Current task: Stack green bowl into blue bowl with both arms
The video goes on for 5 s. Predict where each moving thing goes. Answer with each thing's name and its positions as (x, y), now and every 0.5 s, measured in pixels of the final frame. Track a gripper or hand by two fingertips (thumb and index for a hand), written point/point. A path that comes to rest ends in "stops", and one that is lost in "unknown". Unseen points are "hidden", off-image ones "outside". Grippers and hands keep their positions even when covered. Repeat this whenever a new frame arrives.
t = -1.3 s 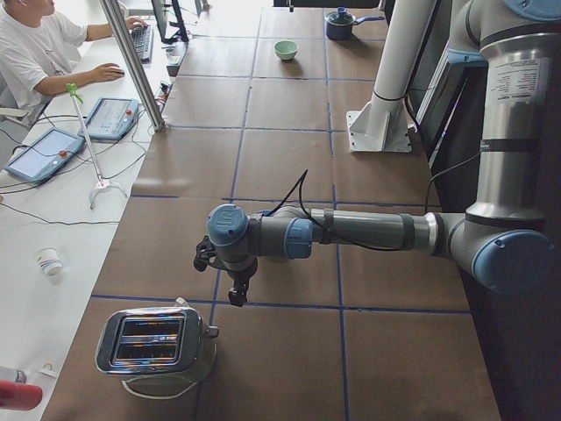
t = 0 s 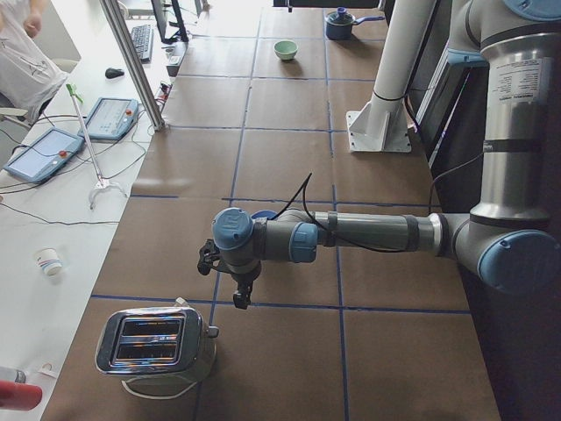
blue bowl: (265, 223) hidden hidden hidden hidden hidden hidden (271, 125) stops
left gripper: (240, 308)/(245, 303) (244, 285)/(247, 280) (248, 268)/(251, 263) (252, 252)/(256, 248) (254, 205)/(259, 202) (256, 160)/(261, 158) (259, 149)/(263, 146) (263, 138)/(266, 135) (260, 132)/(264, 130) (254, 130)/(259, 127) (251, 126)/(255, 124)
right gripper: (290, 11)/(293, 11) (289, 14)/(292, 14) (290, 16)/(293, 16) (290, 18)/(293, 18) (290, 20)/(293, 20) (289, 22)/(292, 22) (288, 25)/(291, 25) (286, 28)/(290, 28) (285, 35)/(287, 35) (283, 47)/(284, 44) (283, 53)/(284, 51)

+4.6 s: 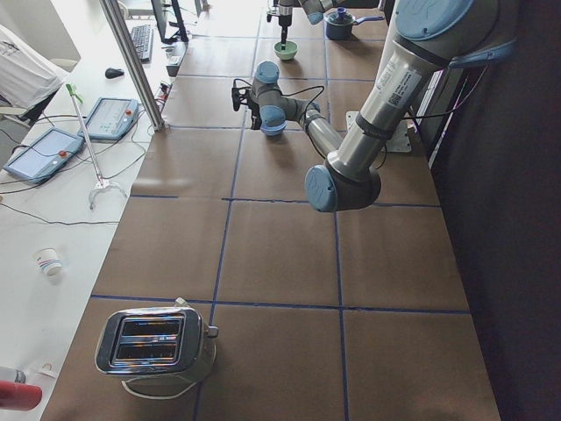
green bowl: (286, 50) (284, 56) (283, 62) (281, 86) (277, 103) (272, 119) stops
left gripper: (253, 130)/(258, 127) (251, 126)/(255, 123) (248, 121)/(252, 119) (243, 114)/(247, 112) (242, 113)/(246, 111) (241, 112)/(246, 111) (241, 139)/(245, 136) (240, 173)/(245, 170) (234, 227)/(240, 224) (229, 281)/(235, 277) (234, 290)/(240, 287)
right gripper: (283, 48)/(284, 46) (283, 54)/(284, 51) (282, 60)/(283, 57) (282, 83)/(283, 80) (281, 98)/(282, 95) (280, 113)/(282, 110) (268, 77)/(273, 75) (256, 39)/(265, 38) outside outside outside
hand on the left: outside outside (59, 65)/(66, 73) (55, 81)/(58, 87) (53, 88)/(54, 95) (52, 95)/(50, 103) stops
hand on the right: outside outside (58, 75)/(59, 83) (61, 70)/(64, 76) (64, 71)/(67, 76) stops

